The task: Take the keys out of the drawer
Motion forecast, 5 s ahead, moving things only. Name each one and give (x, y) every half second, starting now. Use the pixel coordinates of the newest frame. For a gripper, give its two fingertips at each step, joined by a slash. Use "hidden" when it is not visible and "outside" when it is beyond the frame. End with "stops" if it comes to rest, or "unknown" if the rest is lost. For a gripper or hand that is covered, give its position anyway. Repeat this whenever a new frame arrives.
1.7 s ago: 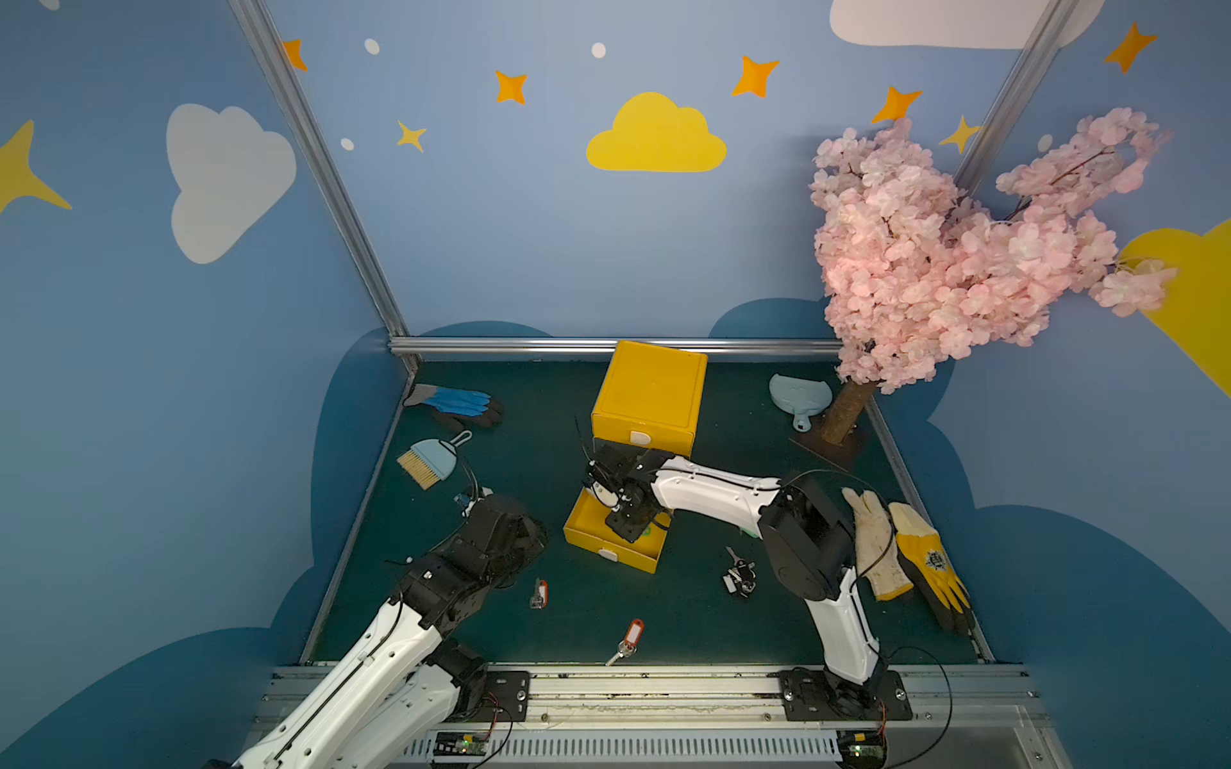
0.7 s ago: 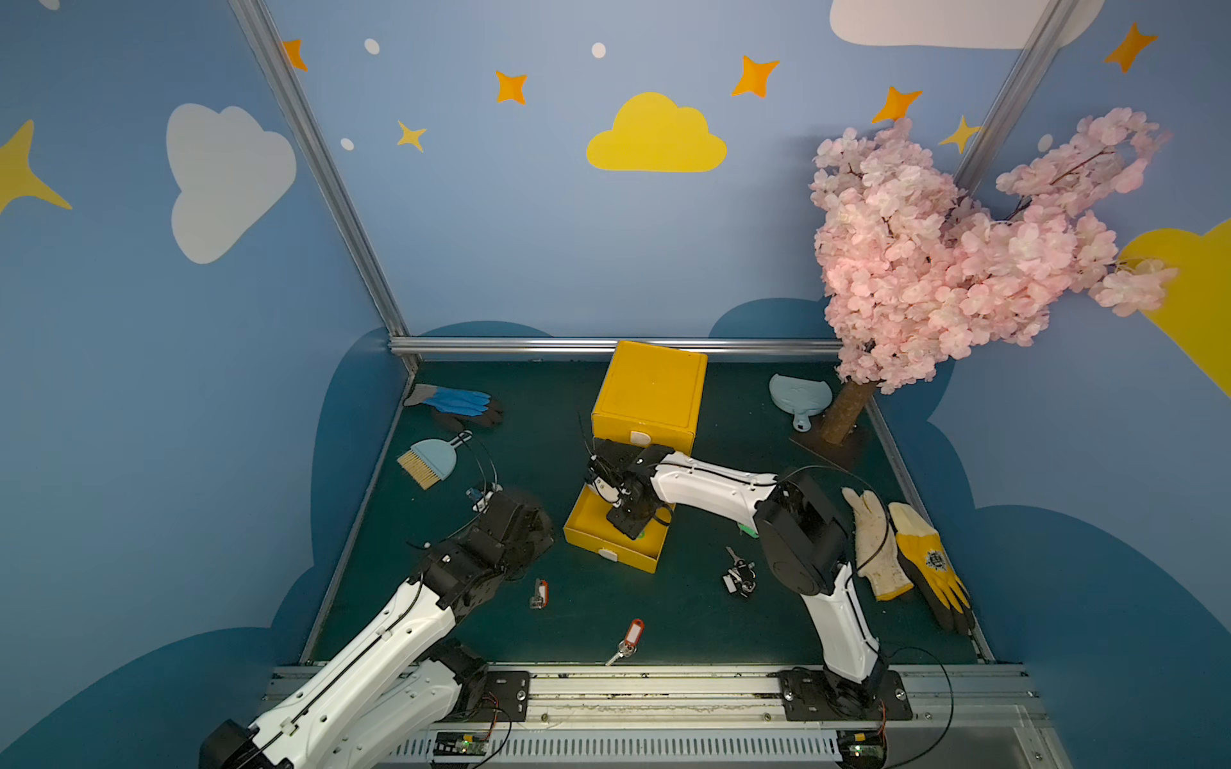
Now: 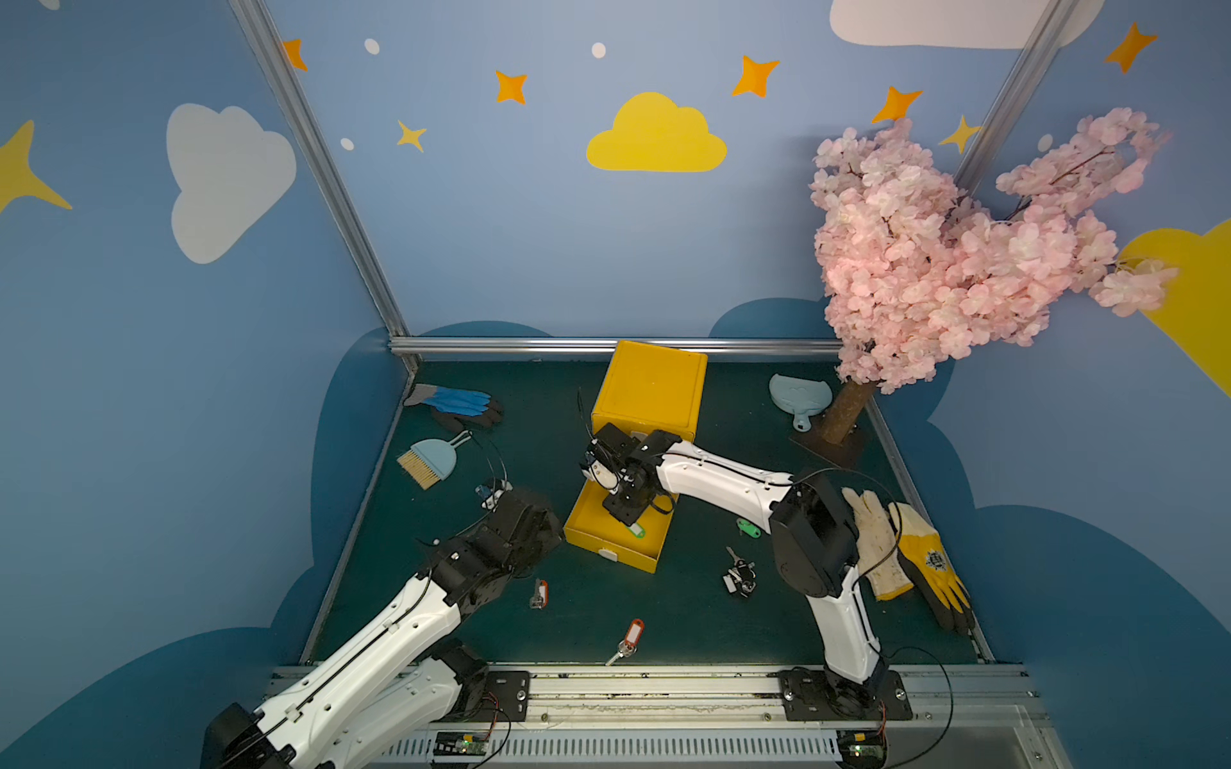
key with pale green tag: (633, 527) (635, 525) (637, 523) (637, 523) (637, 523) (637, 523) hidden hidden hidden (698, 573) (698, 573)
left gripper: (552, 533)/(560, 540) (555, 531)/(563, 538) (558, 529)/(566, 536) (566, 517)/(573, 525) (562, 523)/(569, 531) (565, 525)/(573, 533) (564, 527)/(571, 534) (562, 529)/(569, 536) (615, 511)/(622, 521) (659, 502)/(663, 513) (635, 524)/(639, 534)
right gripper: (623, 523)/(633, 515) (622, 525)/(633, 516) (621, 527)/(633, 517) (629, 511)/(640, 502) (621, 527)/(633, 517) (622, 526)/(632, 518) (625, 525)/(631, 521) (635, 517)/(640, 513) (685, 545)/(692, 540) (733, 581)/(744, 571) (725, 535)/(733, 525)

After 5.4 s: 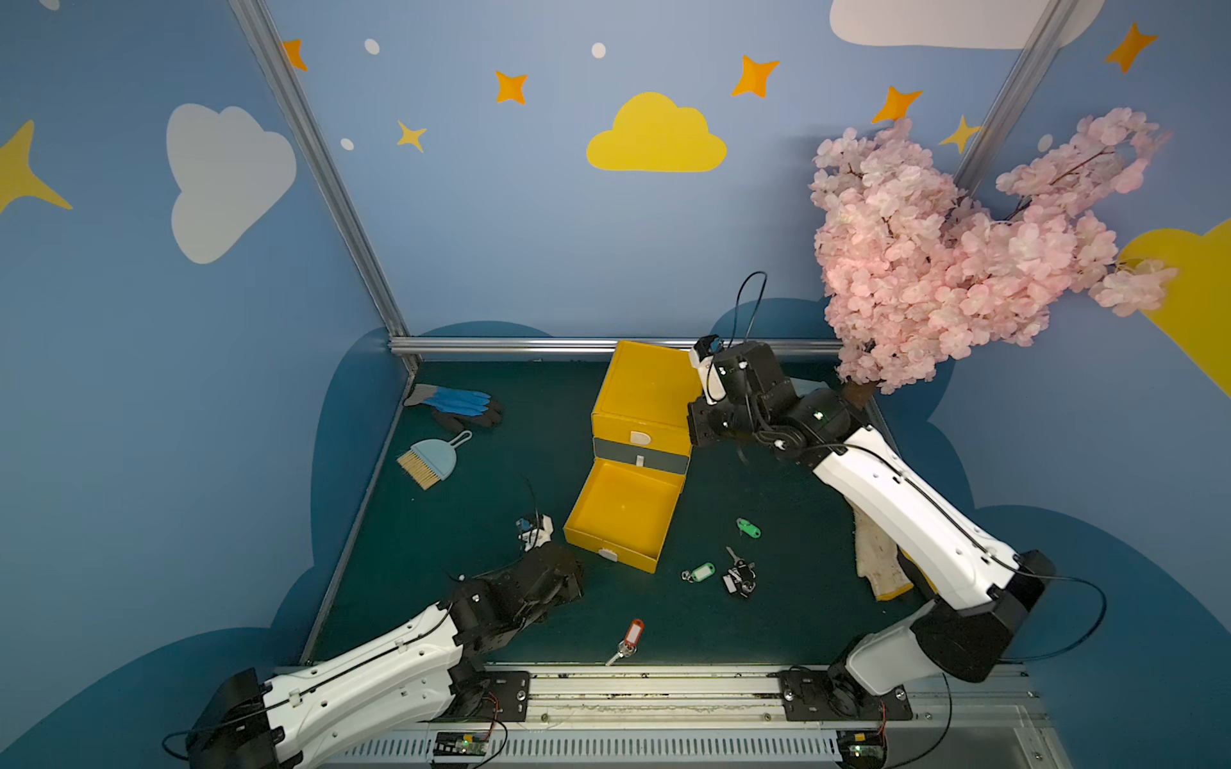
yellow drawer: (623, 515) (623, 515) (623, 515) (623, 515) (627, 510) (636, 488) (640, 470) stops
left gripper: (573, 581)/(579, 588) (560, 582)/(566, 590) (552, 584)/(559, 592) (562, 581)/(569, 587) (593, 560)/(599, 565) (622, 522)/(629, 527) (636, 494)/(644, 497) (637, 487)/(645, 489) (602, 491)/(613, 493) (545, 497)/(562, 500) (488, 504)/(510, 508)
right gripper: (692, 438)/(696, 427) (684, 409)/(687, 400) (672, 405)/(674, 397) (669, 409)/(671, 401) (668, 412)/(670, 404) (667, 413)/(669, 406) (667, 413)/(669, 406) (667, 413)/(669, 406) (696, 442)/(701, 434) (743, 490)/(755, 483) (791, 538)/(809, 531)

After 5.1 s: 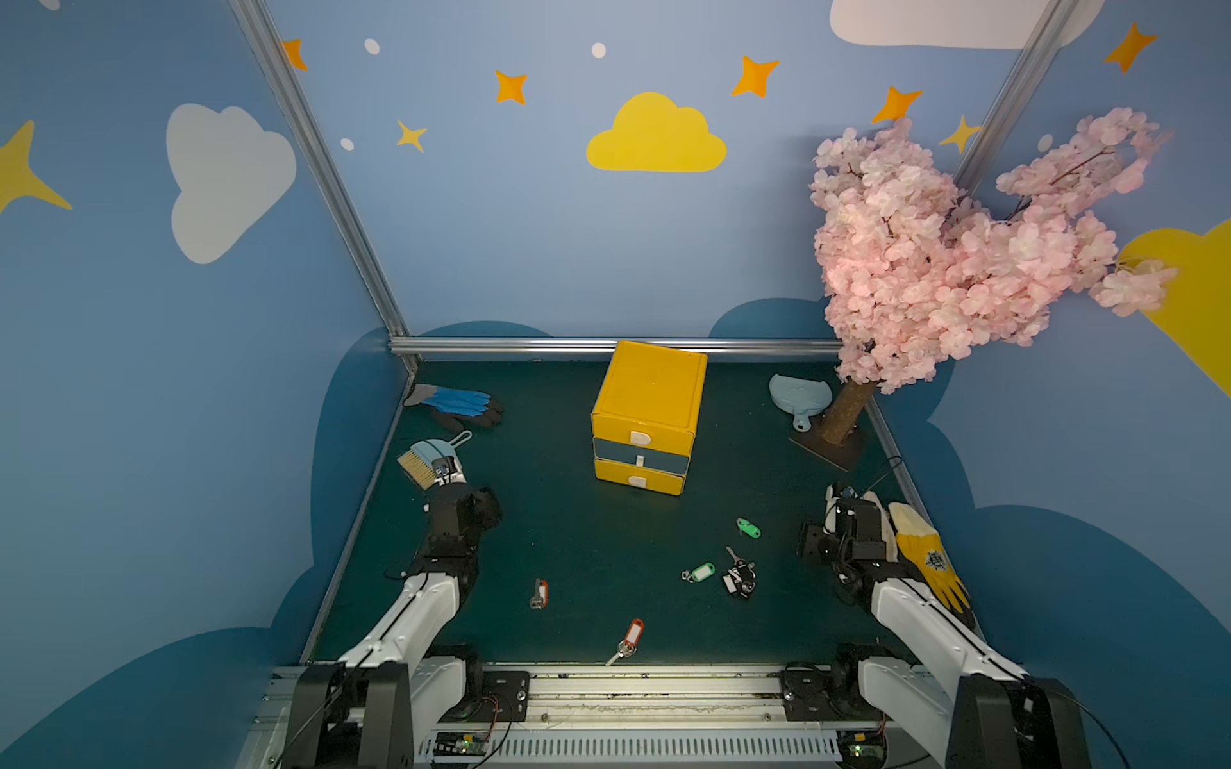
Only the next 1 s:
left gripper: (477, 506)/(500, 509) (489, 473)/(519, 471) (492, 476)/(524, 474)
right gripper: (800, 548)/(819, 540) (785, 486)/(812, 484) (778, 478)/(808, 478)

